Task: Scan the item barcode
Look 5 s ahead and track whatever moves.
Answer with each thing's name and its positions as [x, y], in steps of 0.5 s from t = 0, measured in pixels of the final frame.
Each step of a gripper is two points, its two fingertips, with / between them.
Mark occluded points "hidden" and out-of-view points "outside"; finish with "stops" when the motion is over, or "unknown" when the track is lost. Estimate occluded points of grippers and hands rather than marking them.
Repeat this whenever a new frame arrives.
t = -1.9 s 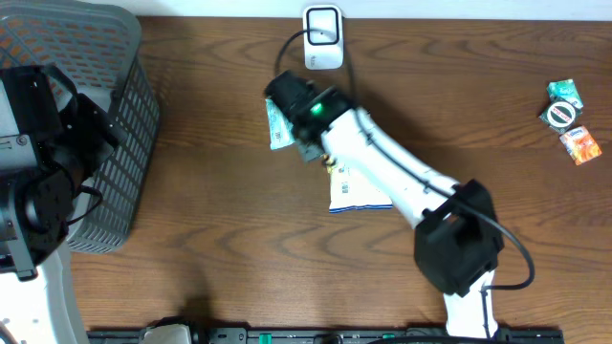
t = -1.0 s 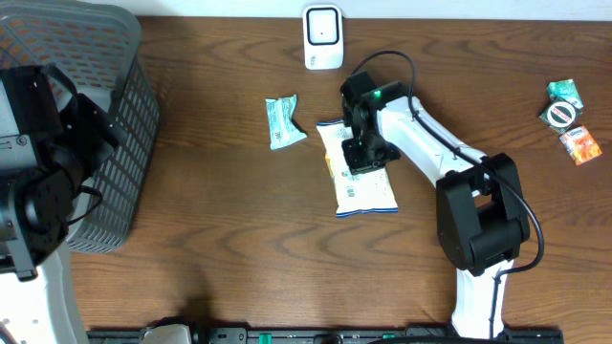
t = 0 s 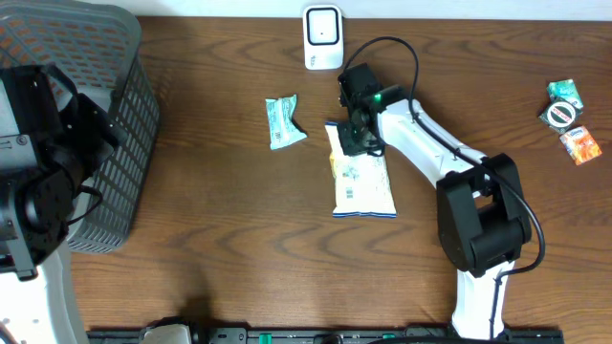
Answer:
white and yellow snack bag: [361, 169] [359, 171] [359, 172] [360, 171] [360, 171] [357, 171] [346, 173] [335, 175] [349, 125] [361, 58] [334, 74]
robot's right gripper: [355, 148]/[362, 146] [361, 177]/[371, 174] [367, 191]/[371, 190] [345, 153]/[362, 149] [341, 157]/[365, 152] [372, 132]/[414, 132] [361, 153]/[390, 159] [343, 171]/[343, 171] [362, 112]/[362, 112] [376, 54]/[376, 54] [349, 70]/[349, 70]

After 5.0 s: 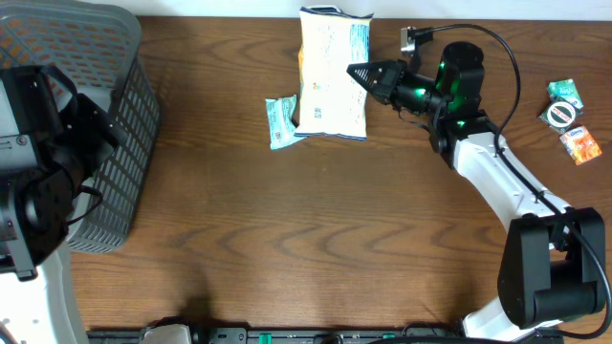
white and yellow snack bag: [334, 74] [337, 84] [361, 93] [378, 94] [350, 148] [342, 159] [342, 159] [339, 152] [335, 82] [328, 20] [326, 8]
robot's right gripper: [349, 70]/[349, 70] [352, 78]/[352, 78] [372, 95]/[372, 95] [384, 95]/[384, 95] [317, 147]/[341, 132] [300, 117]/[342, 102] [334, 124]/[373, 110] [334, 156]/[349, 149] [336, 86]/[336, 86] outside [326, 2]/[326, 2]

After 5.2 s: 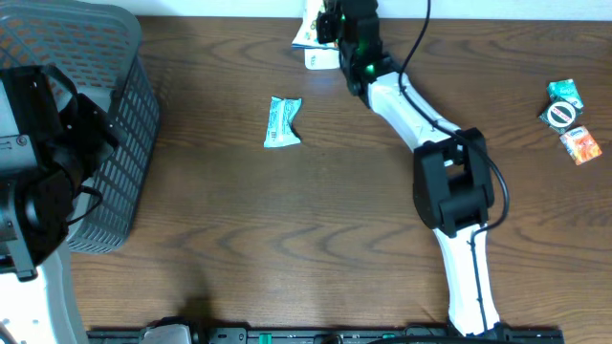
white and yellow snack bag: [326, 8] [444, 21] [538, 93] stops
small teal box: [565, 95] [565, 95] hidden [583, 101] stops
robot's right gripper: outside [465, 4]/[470, 4] [498, 67]/[547, 73] [387, 60]/[420, 69] [282, 100]/[317, 99] [273, 122]/[305, 124] [280, 118]/[280, 118] [298, 89]/[303, 91] [275, 118]/[294, 118] [264, 115]/[286, 110] [274, 120]/[274, 120]

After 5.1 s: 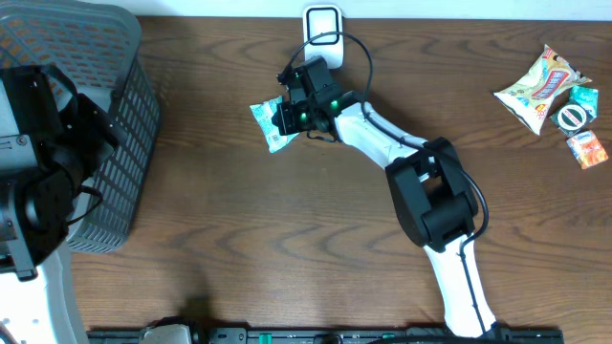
light teal wipes packet: [274, 123] [295, 118] [295, 118] [297, 118] [299, 118] stops
robot's right gripper: [275, 120]/[275, 120] [309, 71]/[309, 71] [295, 79]/[311, 76] [290, 108]/[310, 103] [294, 134]/[314, 129] [298, 98]/[338, 101] [295, 102]/[334, 106] [295, 102]/[334, 106] [292, 97]/[331, 101] [281, 113]/[315, 115] [293, 121]/[293, 121]

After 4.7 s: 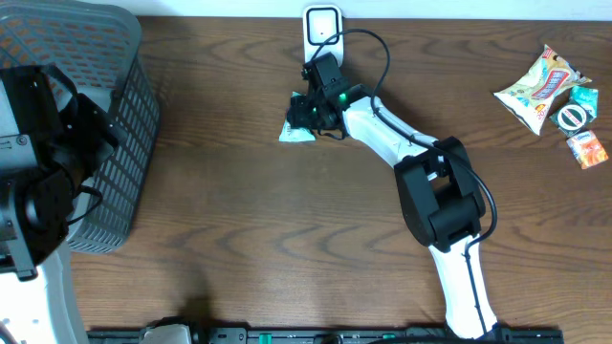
light teal wipes packet: [298, 118] [304, 114] [299, 81] [307, 65] [318, 92] [318, 94] [340, 108] [375, 124] [369, 143] [365, 156] [363, 158]
robot's right gripper: [290, 117]/[306, 119] [297, 120]/[297, 120] [296, 84]/[296, 84] [308, 61]/[308, 61] [318, 93]/[318, 93] [319, 96]/[319, 96] [344, 111]/[344, 111] [382, 139]/[384, 139] [375, 157]/[380, 155] [347, 137]/[357, 132] [368, 132]/[390, 131]

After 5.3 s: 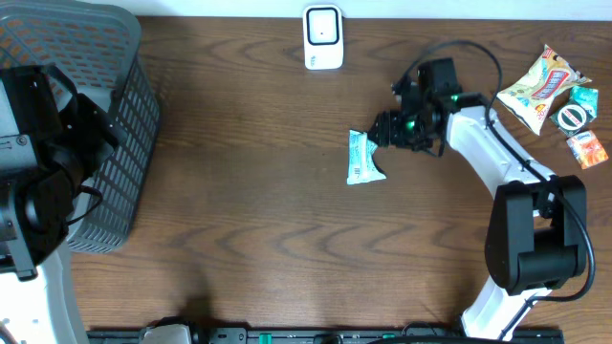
light teal wipes packet: [363, 158] hidden hidden [374, 160] [372, 161] [369, 163] [365, 156] [350, 102] [331, 15] [327, 9] [346, 6]
robot's right gripper: [367, 138]/[390, 141] [365, 156]/[365, 156] [378, 136]/[378, 136] [384, 154]/[385, 153] [326, 163]/[345, 152] [363, 152]/[386, 144] [366, 161]/[369, 160] [346, 90]/[346, 90] [331, 7]/[331, 7] [328, 16]/[328, 16] [356, 9]/[356, 9]

